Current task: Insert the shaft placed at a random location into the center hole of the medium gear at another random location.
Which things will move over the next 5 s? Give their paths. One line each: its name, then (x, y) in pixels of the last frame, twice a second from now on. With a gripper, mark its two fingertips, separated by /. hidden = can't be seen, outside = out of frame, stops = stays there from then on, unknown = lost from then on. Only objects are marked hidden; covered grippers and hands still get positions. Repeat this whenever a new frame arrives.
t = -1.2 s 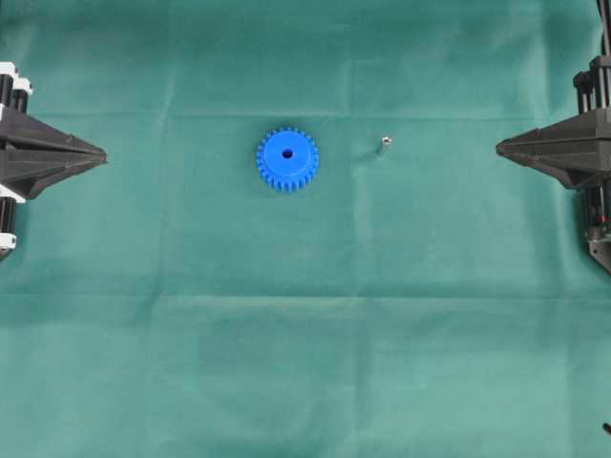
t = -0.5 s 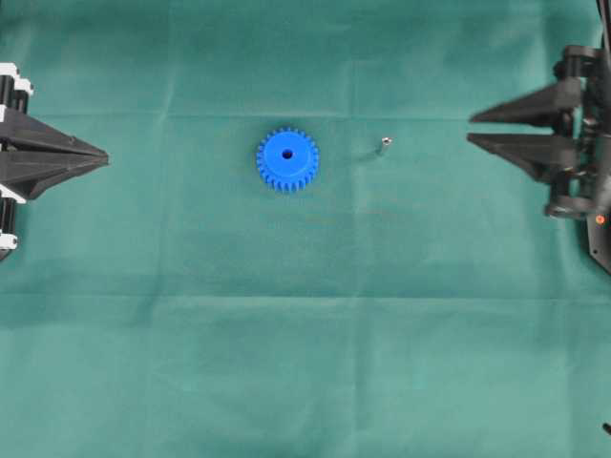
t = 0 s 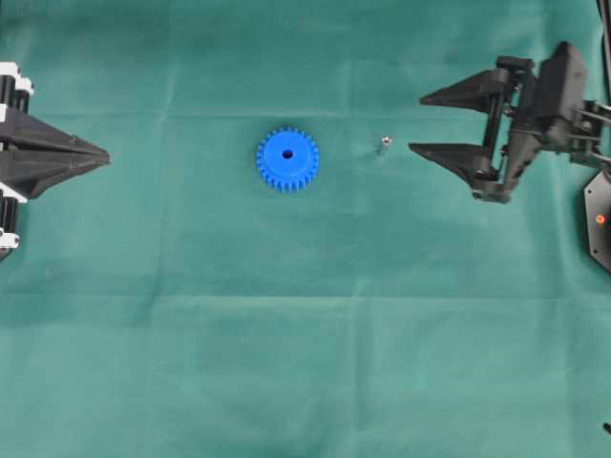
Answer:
small metal shaft: (385, 146) (385, 146) (385, 146) (385, 143) (386, 135) (389, 127) (351, 131) (320, 134) (289, 138) (286, 140) (284, 141)
right gripper: (419, 100)/(409, 145) (392, 114)/(380, 154) (386, 116)/(374, 155) (381, 128)/(378, 141) (385, 119)/(381, 131) (387, 110)/(384, 122) (347, 114)/(344, 127) (315, 118)/(312, 131) (282, 121)/(280, 134) (278, 124)/(276, 137) (276, 126)/(273, 139)

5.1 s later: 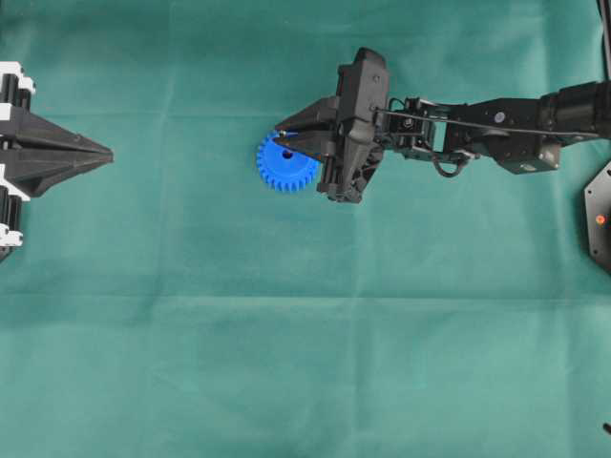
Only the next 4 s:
small metal shaft: (284, 141) (281, 143) (278, 145) (279, 143) (281, 141) (283, 143) (285, 151) stops
right gripper: (275, 127)/(272, 139) (272, 129)/(270, 141) (270, 130)/(268, 144) (271, 129)/(269, 142) (274, 127)/(271, 140) (276, 130)/(273, 143) (277, 139)/(274, 151) (281, 143)/(278, 155) (284, 129)/(274, 175)

